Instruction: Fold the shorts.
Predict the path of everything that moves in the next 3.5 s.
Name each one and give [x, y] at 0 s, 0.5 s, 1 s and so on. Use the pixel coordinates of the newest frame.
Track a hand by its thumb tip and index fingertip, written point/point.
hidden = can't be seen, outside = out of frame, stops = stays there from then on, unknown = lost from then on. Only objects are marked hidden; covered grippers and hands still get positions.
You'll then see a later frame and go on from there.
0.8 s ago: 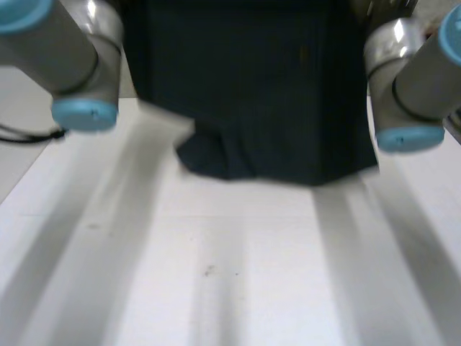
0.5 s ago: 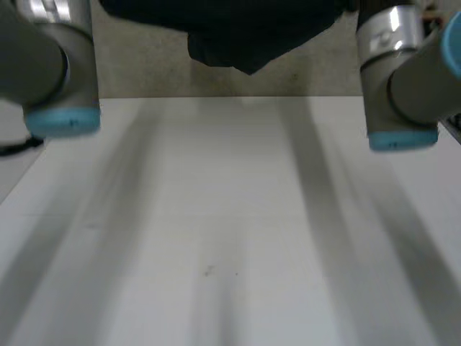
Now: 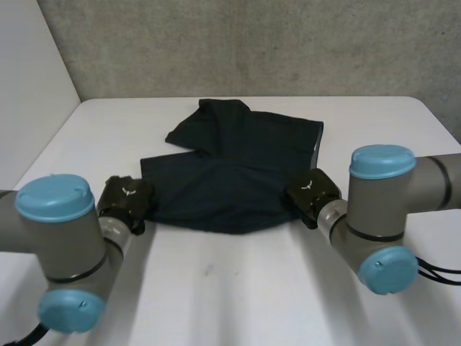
dark shorts: [234, 169] [241, 256] [259, 205] [259, 192] [259, 192] [250, 201] [241, 211] [236, 216]
left robot hand: [148, 204]/[152, 197] [125, 306]/[130, 296] [186, 150]/[192, 141] [213, 146]/[220, 112] [167, 188]/[198, 131] [174, 181]/[199, 116] [181, 173]/[200, 102] [185, 169]/[200, 93]
right robot hand: [293, 202]/[287, 193] [331, 300]/[324, 290] [336, 185]/[328, 176] [347, 155]/[337, 119] [332, 252]/[321, 202] [305, 222]/[286, 176] [277, 192]/[250, 151] [261, 174]/[229, 136]

